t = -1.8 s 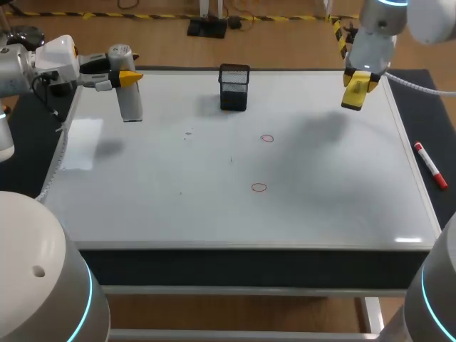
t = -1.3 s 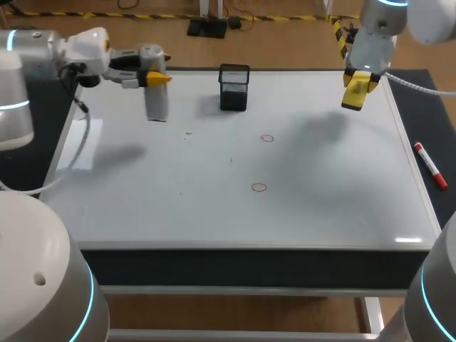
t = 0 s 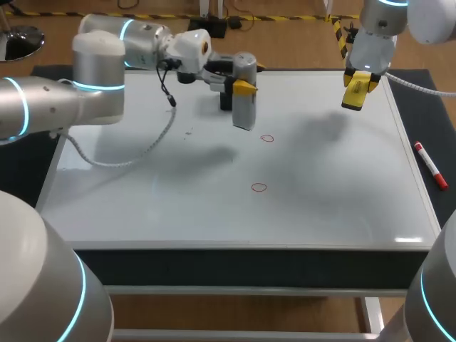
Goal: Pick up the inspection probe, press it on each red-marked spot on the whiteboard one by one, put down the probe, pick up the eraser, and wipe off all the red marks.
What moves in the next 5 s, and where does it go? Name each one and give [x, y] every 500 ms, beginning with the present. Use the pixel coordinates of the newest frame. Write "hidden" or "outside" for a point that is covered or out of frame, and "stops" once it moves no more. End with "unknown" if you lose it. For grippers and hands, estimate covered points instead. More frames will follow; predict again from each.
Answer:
grey inspection probe: [244, 91] [261, 100] [265, 105] [267, 108] [267, 109] [264, 104] [241, 96] [189, 92] [145, 99] [142, 96] [143, 93]
robot's left gripper: [256, 76] [273, 85] [276, 91] [279, 93] [279, 94] [279, 94] [254, 79] [197, 75] [151, 81] [150, 78] [151, 74]

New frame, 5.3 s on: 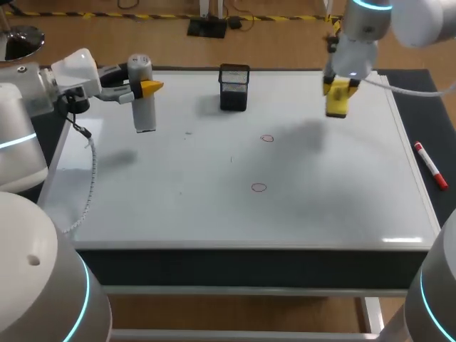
yellow whiteboard eraser: [338, 98] [297, 125] [283, 128] [270, 132] [260, 135] [265, 135] [276, 132] [286, 127] [271, 128] [262, 138] [267, 140]
robot's right gripper: [341, 92] [298, 116] [266, 127] [255, 127] [258, 130] [264, 131] [276, 127] [290, 121] [272, 120] [260, 133] [265, 135]

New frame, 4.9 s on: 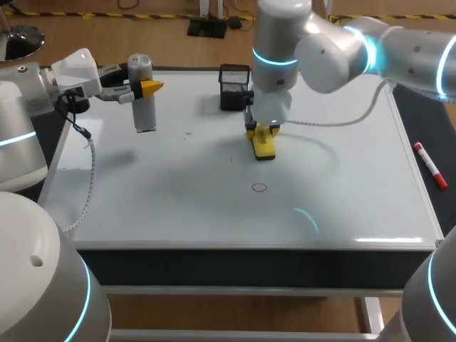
grey inspection probe: [142, 93] [142, 93] [142, 93] [142, 93] [142, 93] [142, 93] [187, 108] [242, 133] [269, 145] [266, 149] [263, 154]
yellow whiteboard eraser: [263, 141] [283, 138] [299, 133] [314, 97] [324, 94] [334, 92] stops
robot's left gripper: [150, 73] [150, 73] [150, 73] [150, 73] [150, 73] [150, 73] [192, 85] [252, 115] [282, 129] [282, 138] [277, 142]
robot's right gripper: [262, 136] [281, 133] [298, 126] [313, 93] [332, 88] stops

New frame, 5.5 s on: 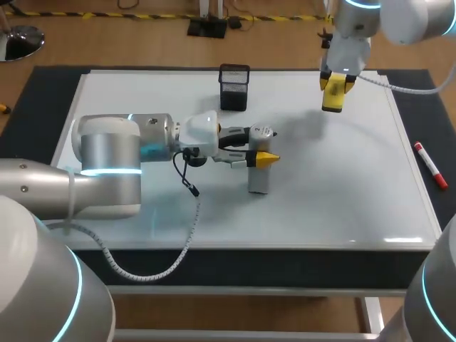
grey inspection probe: [260, 159] [260, 152] [232, 139] [187, 122] [150, 108] [144, 109] [138, 109] [134, 109] stops
yellow whiteboard eraser: [334, 92] [334, 92] [334, 92] [334, 92] [332, 96] [322, 114] [311, 133] [297, 163] [276, 184] [259, 194] [257, 196]
robot's left gripper: [272, 144] [272, 144] [252, 114] [198, 92] [152, 88] [140, 89] stops
robot's right gripper: [335, 88] [335, 88] [335, 88] [335, 88] [335, 88] [335, 88] [319, 111] [295, 157] [266, 181] [254, 186] [252, 189]

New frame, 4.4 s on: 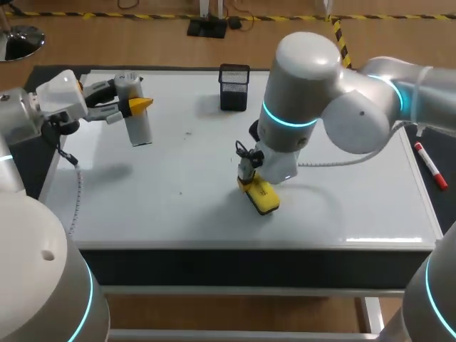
yellow whiteboard eraser: [260, 193] [256, 197] [264, 190] [276, 184] [284, 166] [291, 150] [298, 135] [292, 121] [286, 106] [293, 95] [300, 98]
robot's right gripper: [256, 184] [251, 189] [260, 183] [273, 177] [279, 171] [292, 133] [298, 126] [293, 116] [284, 103] [295, 90] [300, 92]

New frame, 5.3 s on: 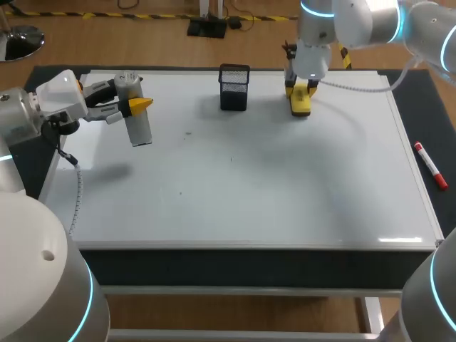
grey inspection probe: [134, 109] [134, 109] [134, 109] [134, 109] [134, 109] [134, 109] [138, 96] [147, 74] [171, 51] [194, 32] [215, 30]
robot's left gripper: [140, 89] [140, 89] [140, 89] [140, 89] [140, 89] [140, 89] [143, 83] [153, 55] [176, 28] [203, 13] [227, 11]
robot's right gripper: [300, 94] [299, 97] [302, 89] [317, 68] [327, 35] [338, 33] stops

